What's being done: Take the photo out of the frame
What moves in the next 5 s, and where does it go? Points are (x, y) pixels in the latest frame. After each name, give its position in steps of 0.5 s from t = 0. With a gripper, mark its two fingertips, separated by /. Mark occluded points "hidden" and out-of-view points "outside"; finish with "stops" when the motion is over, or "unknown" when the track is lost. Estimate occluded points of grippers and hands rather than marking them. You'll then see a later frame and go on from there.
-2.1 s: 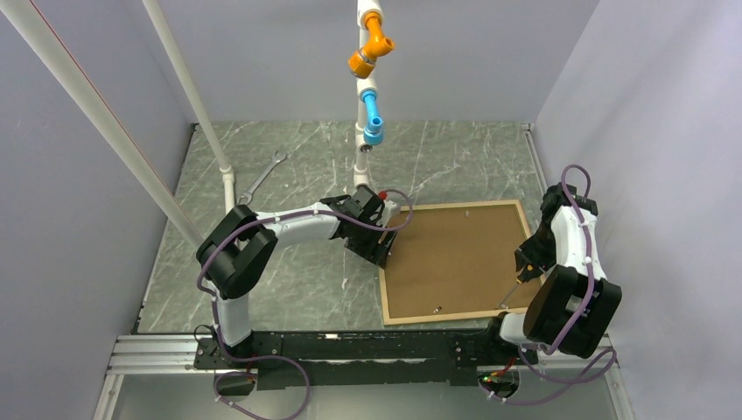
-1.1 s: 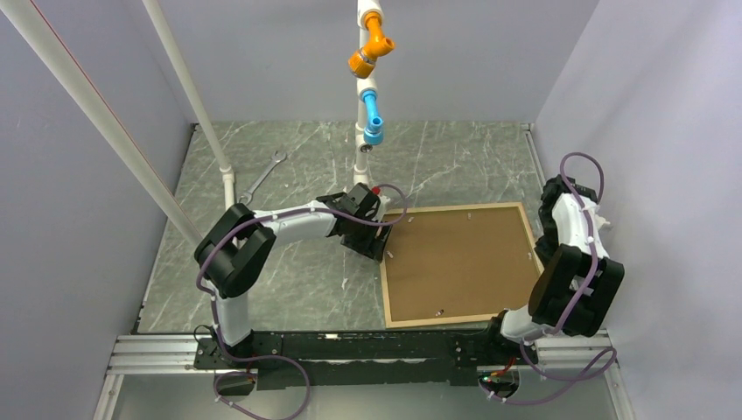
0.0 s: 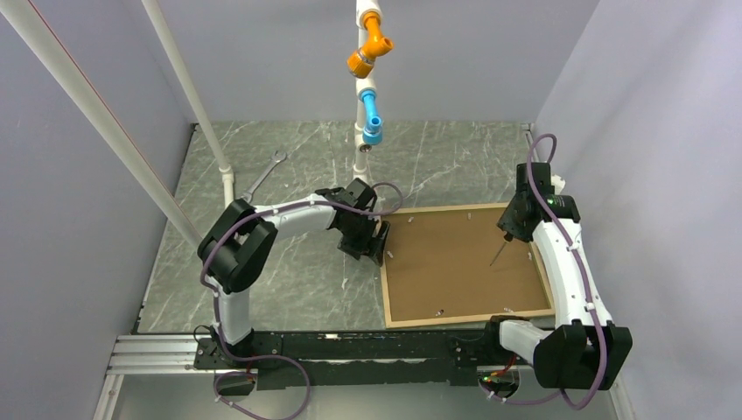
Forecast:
green wooden picture frame: (463, 263) (463, 263) (463, 263) (463, 263) (463, 253) (463, 220) stops
brown backing board: (463, 263) (463, 263) (463, 263) (463, 263) (463, 253) (463, 220) stops
black and yellow screwdriver: (504, 244) (511, 232) (518, 224) (524, 231) (527, 236) (530, 238) (520, 236) (525, 237) stops
robot's left gripper: (360, 258)/(381, 264) (393, 269)/(409, 291) (433, 286)/(441, 313) (458, 299)/(463, 325) (457, 287)/(462, 305) (458, 254)/(466, 271) (427, 234)/(441, 257) (370, 232)/(384, 239) (368, 243)/(384, 248) (364, 244)/(382, 250) (361, 245)/(381, 254)
robot's right gripper: (506, 228)/(516, 234) (498, 220)/(508, 226) (522, 205)/(532, 212) (526, 214)/(535, 221) (530, 219)/(540, 226) (533, 221)/(542, 228) (519, 221)/(528, 228) (534, 231)/(542, 239) (538, 220)/(545, 227) (532, 233)/(540, 241) (539, 231)/(546, 239)

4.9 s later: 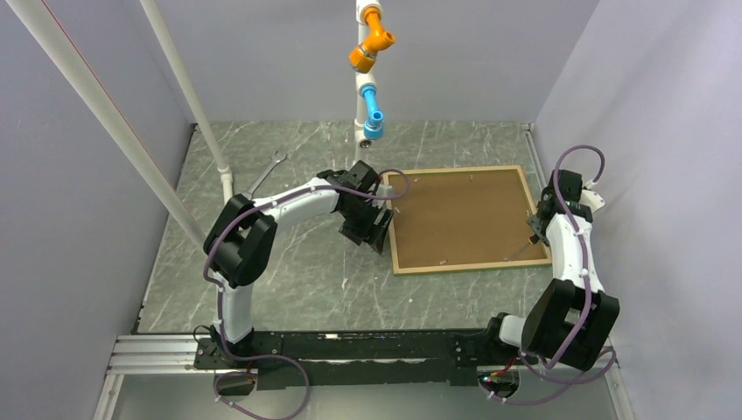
black and yellow screwdriver: (530, 241) (526, 225) (489, 227) (427, 236) (350, 260) (328, 274) (315, 273) (263, 270) (256, 272) stops
robot's left gripper: (361, 245)/(381, 253) (364, 248)/(384, 257) (366, 250)/(385, 260) (354, 240)/(373, 250) (316, 232)/(338, 245) (304, 247)/(326, 259) (303, 251)/(325, 262) (301, 250)/(324, 261) (321, 253)/(343, 263) (369, 255)/(390, 275) (394, 243)/(412, 266)
robot's right gripper: (539, 231)/(546, 239) (536, 209)/(543, 216) (500, 214)/(508, 220) (424, 213)/(432, 216) (341, 248)/(348, 251) (319, 258)/(327, 262) (309, 249)/(319, 256) (322, 249)/(349, 254) (411, 248)/(443, 257) (471, 250)/(495, 274) (478, 260)/(492, 280)

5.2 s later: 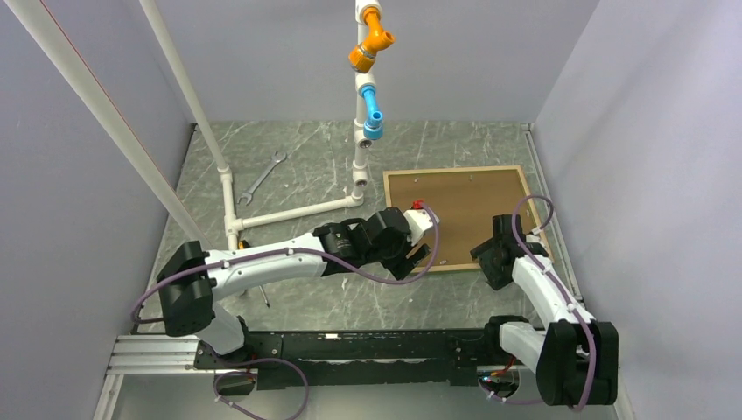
robot's left gripper: (396, 241)/(414, 264) (395, 242)/(413, 266) (407, 247)/(422, 275) (417, 258)/(428, 290) (418, 260)/(422, 288) (421, 262)/(422, 272) (421, 259)/(422, 266) (422, 253)/(424, 261) (423, 251)/(425, 258) (411, 219)/(430, 257) (349, 238)/(363, 272)
robot's right gripper: (476, 259)/(489, 279) (477, 261)/(483, 271) (481, 265)/(482, 270) (483, 267)/(485, 272) (482, 265)/(485, 270) (484, 263)/(486, 268) (482, 241)/(501, 271) (480, 232)/(496, 260) (487, 236)/(490, 244) (491, 228)/(493, 236) (493, 226)/(496, 234)

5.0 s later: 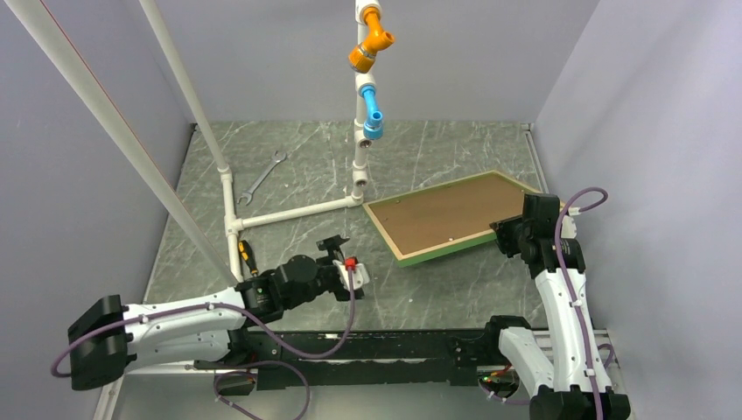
green wooden picture frame: (454, 216) (450, 217) (450, 217) (453, 215) (460, 207) (464, 202) (461, 202) (460, 226) (465, 247) (470, 263) (470, 263)
grey landscape photo: hidden hidden hidden hidden hidden hidden (460, 205) (460, 227) (465, 248) (470, 265) (470, 265)
brown backing board: (454, 215) (450, 216) (450, 216) (453, 213) (459, 204) (463, 198) hidden hidden hidden (470, 262) (470, 262)
robot's left gripper: (349, 238)/(364, 272) (380, 223)/(389, 258) (396, 228)/(400, 256) (403, 234)/(404, 245) (401, 229)/(404, 239) (399, 224)/(402, 235) (398, 211)/(400, 218) (399, 230)/(401, 231) (405, 241)/(405, 241) (405, 254)/(407, 252) (400, 255)/(407, 252)
robot's right gripper: (493, 226)/(496, 234) (490, 225)/(493, 232) (488, 225)/(491, 233) (492, 220)/(494, 228) (495, 195)/(517, 224) (509, 183)/(536, 209) (509, 185)/(536, 211) (510, 187)/(536, 213) (508, 191)/(534, 216) (508, 192)/(534, 217) (498, 197)/(527, 220)

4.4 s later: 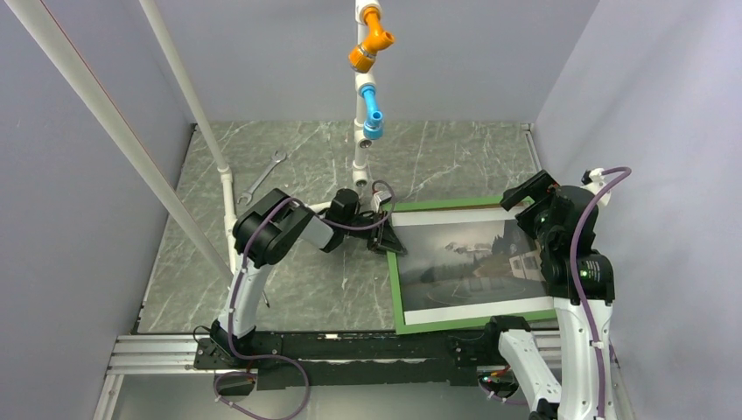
robot's left gripper: (405, 255)/(406, 253) (401, 255)/(407, 252) (390, 252)/(407, 248) (363, 256)/(385, 258) (356, 261)/(375, 267) (344, 254)/(362, 266) (337, 260)/(357, 272) (338, 257)/(357, 270) (342, 256)/(361, 268) (355, 263)/(370, 262) (364, 259)/(381, 257)
robot's right gripper: (508, 192)/(534, 217) (501, 196)/(529, 220) (471, 216)/(500, 235) (407, 253)/(440, 256) (387, 268)/(415, 269) (385, 280)/(403, 279) (390, 279)/(397, 278) (389, 273)/(396, 273) (397, 267)/(402, 267) (400, 274)/(400, 274) (388, 264)/(412, 264)

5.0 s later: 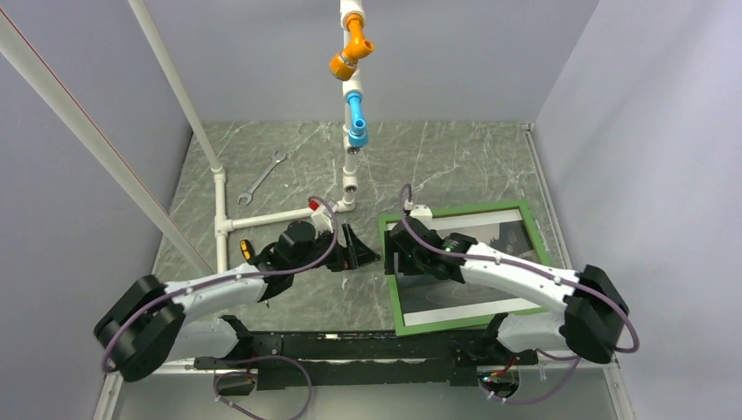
green wooden picture frame: (466, 265) (467, 262) (468, 259) (468, 253) (468, 218) (470, 189) (472, 172) (471, 165) (470, 162) stops
robot's left gripper: (361, 258)/(379, 256) (332, 267)/(354, 266) (330, 270)/(352, 268) (330, 272)/(352, 270) (330, 273)/(352, 271) (328, 274)/(351, 272) (328, 275)/(351, 274) (329, 273)/(353, 272) (330, 274)/(353, 272) (330, 274)/(354, 273) (337, 277)/(360, 276)
robot's right gripper: (386, 265)/(413, 263) (385, 261)/(396, 260) (384, 260)/(389, 259) (390, 242)/(395, 241) (396, 209)/(401, 209) (398, 173)/(402, 173) (400, 159)/(404, 159) (401, 151)/(406, 151) (398, 149)/(407, 148) (400, 156)/(422, 155) (385, 201)/(405, 203)

